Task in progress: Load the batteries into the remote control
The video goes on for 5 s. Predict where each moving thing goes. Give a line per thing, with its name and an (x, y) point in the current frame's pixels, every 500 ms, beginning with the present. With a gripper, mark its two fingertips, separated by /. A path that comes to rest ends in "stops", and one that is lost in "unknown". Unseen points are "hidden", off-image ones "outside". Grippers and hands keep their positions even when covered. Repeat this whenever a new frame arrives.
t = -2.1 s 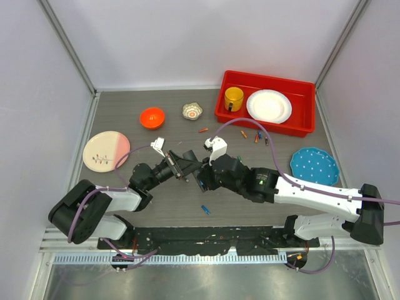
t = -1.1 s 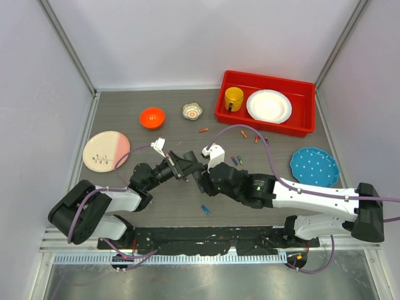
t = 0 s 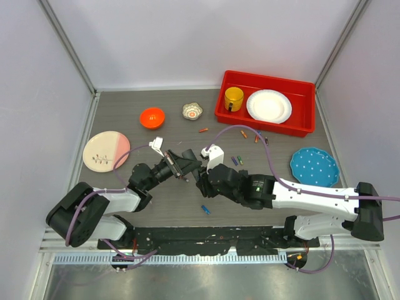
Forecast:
robot's right gripper: (197, 184)/(203, 181) (196, 183)/(205, 178) (194, 182)/(205, 176) (193, 180)/(209, 172) (207, 163)/(225, 163) (197, 173)/(210, 176) (196, 176)/(210, 179) (196, 174)/(209, 179) stops

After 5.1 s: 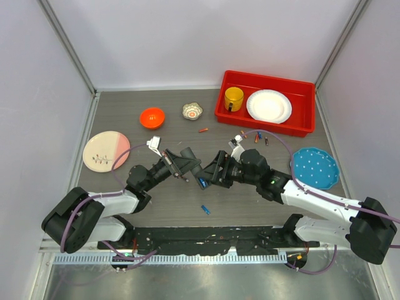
robot's right gripper: (197, 175)/(206, 180) (196, 175)/(206, 180) (195, 174)/(207, 179) (198, 171)/(208, 176) (198, 172)/(207, 178) (197, 172)/(205, 177) (197, 171)/(204, 176) stops

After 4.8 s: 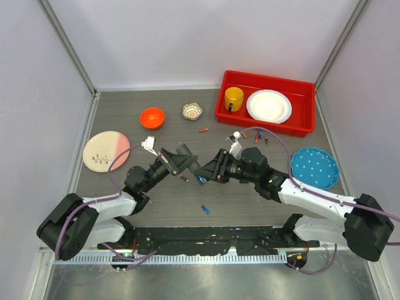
black remote control: (192, 164) (192, 164) (192, 165) (192, 166) (191, 168) (188, 175) (185, 181) (184, 186) stops
blue battery: (201, 178) (200, 177) (200, 178) (200, 178) (199, 181) (194, 187) (190, 194) (189, 199) stops
robot's left gripper: (196, 156)/(196, 156) (196, 156)/(196, 155) (196, 156)/(196, 156) (196, 157)/(196, 156) (195, 159)/(195, 159) (187, 164)/(187, 164) (182, 172)/(182, 172) (190, 178)/(190, 178) stops
robot's right gripper: (196, 173)/(199, 175) (199, 172)/(207, 175) (200, 175)/(206, 176) (199, 176)/(204, 177) (215, 154)/(225, 155) (238, 157)/(254, 158) (238, 154)/(248, 153) (240, 159)/(247, 158) (240, 161)/(246, 160) (238, 159)/(246, 159) (238, 156)/(242, 156)

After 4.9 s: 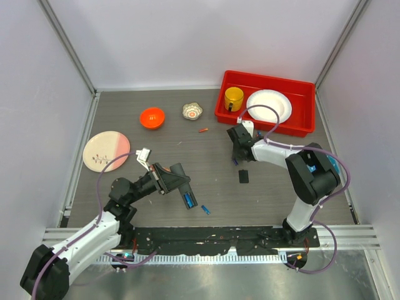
black remote control: (184, 186) (184, 186) (182, 186) (178, 186) stops
robot's left gripper: (189, 177)/(189, 177) (189, 177)/(189, 177) (188, 177)/(188, 177) (179, 175)/(178, 176) stops
robot's right gripper: (238, 156)/(243, 156) (241, 158)/(242, 158) (216, 162)/(217, 161) (216, 169)/(217, 168) (219, 173)/(219, 172) (216, 177)/(218, 159) (212, 138)/(227, 133) (210, 161)/(230, 165) (212, 167)/(231, 171) (211, 172)/(227, 175) (213, 173)/(227, 176)

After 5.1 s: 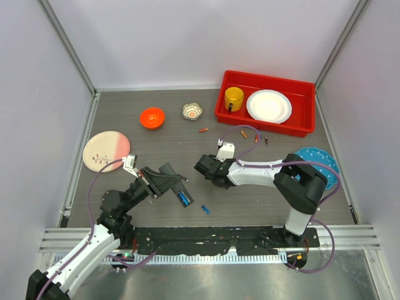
robot's right gripper: (213, 173)/(227, 176) (216, 174)/(226, 176) (214, 169)/(225, 167) (216, 175)/(217, 165) (221, 186)/(220, 176) (220, 187)/(219, 175) (214, 176)/(219, 157) (211, 140)/(224, 140) (221, 172)/(229, 172) (221, 178)/(229, 179) (219, 180)/(226, 181)

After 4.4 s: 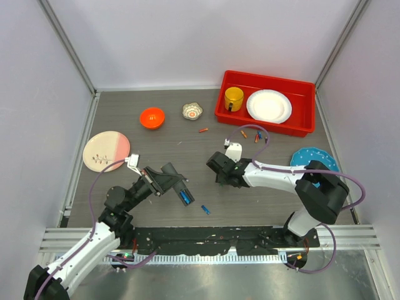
black remote control: (178, 184) (178, 184) (178, 184) (179, 183) (187, 180) (189, 179) stops
blue battery: (185, 197) (185, 196) (185, 196) (186, 195) (193, 193) (196, 192) stops
green battery: (221, 181) hidden hidden hidden hidden (209, 196) (204, 194) (202, 193) (202, 192) (202, 192) (200, 190)
robot's left gripper: (182, 175)/(182, 175) (182, 175)/(182, 175) (181, 174)/(182, 174) (182, 173)/(183, 173) (190, 172)/(191, 172) (194, 171)/(194, 170) stops
robot's right gripper: (221, 178)/(229, 178) (219, 180)/(227, 181) (219, 181)/(223, 181) (223, 183)/(223, 183) (214, 182)/(215, 181) (208, 195)/(208, 195) (200, 194)/(201, 194) (201, 191)/(202, 190) (201, 191)/(202, 190) (201, 189)/(202, 189) (199, 186)/(200, 186)

